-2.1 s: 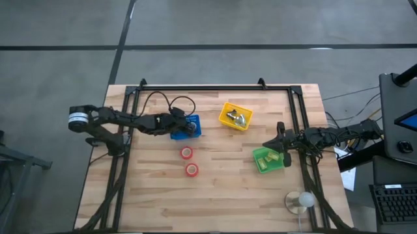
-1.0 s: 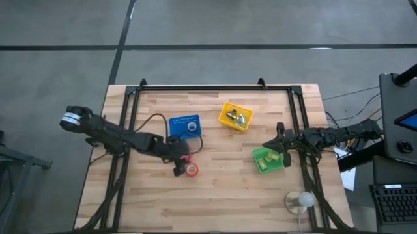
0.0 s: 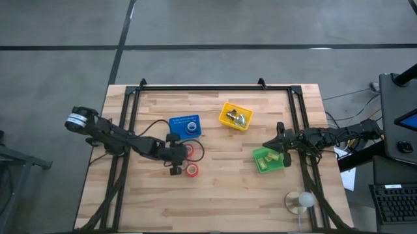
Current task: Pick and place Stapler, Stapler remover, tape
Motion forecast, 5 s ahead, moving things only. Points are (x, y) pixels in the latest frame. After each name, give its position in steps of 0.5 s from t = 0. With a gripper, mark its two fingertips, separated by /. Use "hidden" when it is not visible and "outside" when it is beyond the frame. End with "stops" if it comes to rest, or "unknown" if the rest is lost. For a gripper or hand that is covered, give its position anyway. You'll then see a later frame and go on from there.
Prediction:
red tape roll: (188, 150) (188, 151) (191, 151) (186, 136) (178, 124) (176, 127) (177, 129) (178, 130) (180, 132) stops
robot's left gripper: (188, 152)/(188, 158) (190, 152)/(191, 158) (194, 156)/(194, 157) (189, 139)/(189, 140) (180, 124)/(181, 125) (182, 128)/(183, 129) (182, 129)/(183, 131) (183, 131)/(184, 132) (185, 133)/(186, 135) (185, 131)/(187, 133) (190, 126)/(194, 133)

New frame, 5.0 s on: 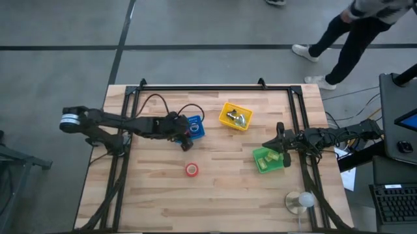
red tape roll: (192, 170) (192, 170) (192, 170) (192, 170) (192, 170) (191, 170) (191, 168) (195, 164) (196, 154) (195, 140) (192, 130)
robot's left gripper: (190, 126)/(194, 133) (193, 146)/(194, 153) (191, 157)/(192, 165) (193, 160)/(194, 167) (193, 171)/(193, 179) (194, 172)/(194, 179) (194, 174)/(194, 175) (199, 169)/(199, 170) (200, 157)/(201, 159) (198, 141)/(199, 144) (194, 132)/(195, 134)

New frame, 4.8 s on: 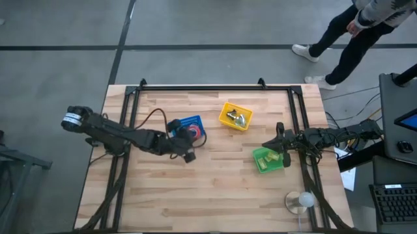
red tape roll: (194, 132) (190, 127) (183, 130) stops
robot's left gripper: (196, 135)/(197, 137) (192, 127)/(194, 129) (187, 126)/(188, 127) (184, 131)/(185, 132) (185, 131)/(186, 132) (185, 128)/(189, 134) (184, 125)/(189, 131) (183, 135)/(183, 135) (175, 140)/(175, 140) (167, 142)/(167, 143) (160, 146)/(160, 147)

